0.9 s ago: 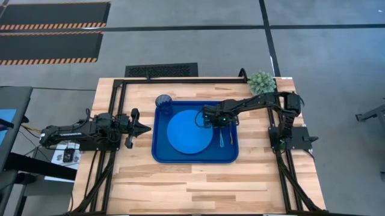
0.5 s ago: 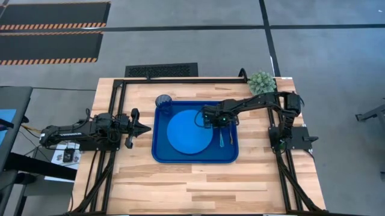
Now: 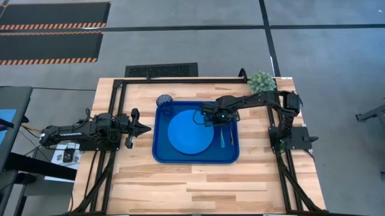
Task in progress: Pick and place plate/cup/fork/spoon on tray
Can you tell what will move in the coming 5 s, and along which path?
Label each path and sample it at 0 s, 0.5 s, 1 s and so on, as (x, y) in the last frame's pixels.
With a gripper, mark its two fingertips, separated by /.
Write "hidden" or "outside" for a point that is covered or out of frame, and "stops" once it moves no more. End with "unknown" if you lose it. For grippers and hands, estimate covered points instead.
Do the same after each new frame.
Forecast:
robot's left gripper: (151, 129)/(151, 129) (151, 129)/(151, 129) (151, 130)/(151, 130) (152, 130)/(152, 130) (152, 129)/(152, 129) (152, 129)/(152, 129) (152, 125)/(152, 125) (152, 120)/(152, 120) (152, 119)/(152, 119) (150, 118)/(150, 118) (150, 116)/(150, 116)
robot's right gripper: (217, 125)/(223, 124) (220, 123)/(221, 123) (223, 153)/(223, 153) (230, 168)/(231, 168) (231, 164)/(231, 164) (232, 165)/(232, 165) (212, 137)/(212, 137) (227, 122)/(227, 122) (241, 120)/(241, 120) (241, 117)/(241, 117) (240, 117)/(240, 115)

